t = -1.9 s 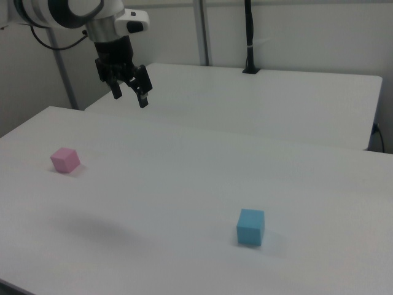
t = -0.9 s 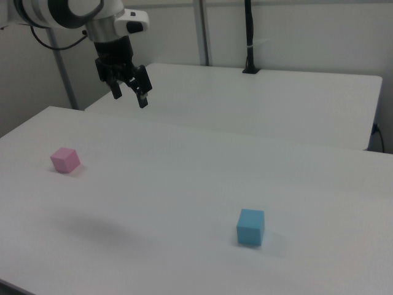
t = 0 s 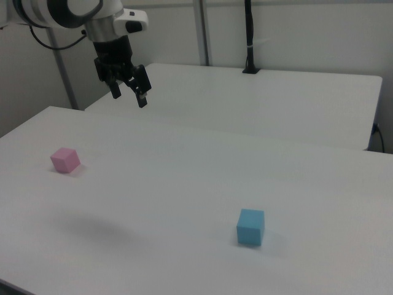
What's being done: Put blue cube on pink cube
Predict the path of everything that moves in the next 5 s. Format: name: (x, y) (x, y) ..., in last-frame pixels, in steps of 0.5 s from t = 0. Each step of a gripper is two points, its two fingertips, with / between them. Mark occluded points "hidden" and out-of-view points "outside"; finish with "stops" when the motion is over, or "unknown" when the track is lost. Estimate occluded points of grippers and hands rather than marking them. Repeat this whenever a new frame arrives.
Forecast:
blue cube: (251, 227) (251, 227) (251, 227) (251, 227) (251, 227) (251, 227) (251, 227) (251, 227) (251, 227) (248, 223) (227, 194)
gripper: (143, 106)/(119, 98) (140, 107)/(116, 99) (141, 107)/(117, 101) (141, 111)/(117, 105) (141, 112)/(117, 107) (158, 126)/(125, 127) (208, 165)/(174, 165) (236, 206)/(203, 203) (259, 216)/(227, 213) (268, 229)/(237, 225) (263, 228)/(245, 226)

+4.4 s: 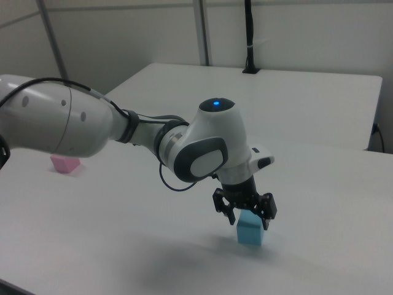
blue cube: (251, 227) (230, 199) (210, 170) (160, 128) (126, 120) (99, 124) (72, 128) (64, 134) (61, 140) (58, 145) (59, 145)
gripper: (268, 228)/(237, 224) (263, 229)/(245, 227) (232, 184)/(215, 181) (164, 127)/(149, 124) (111, 109)/(99, 104) (76, 118)/(65, 114) (70, 126)/(59, 124) (62, 137)/(51, 135) (58, 143)/(47, 142) (62, 145)/(50, 144) (67, 134)/(48, 132)

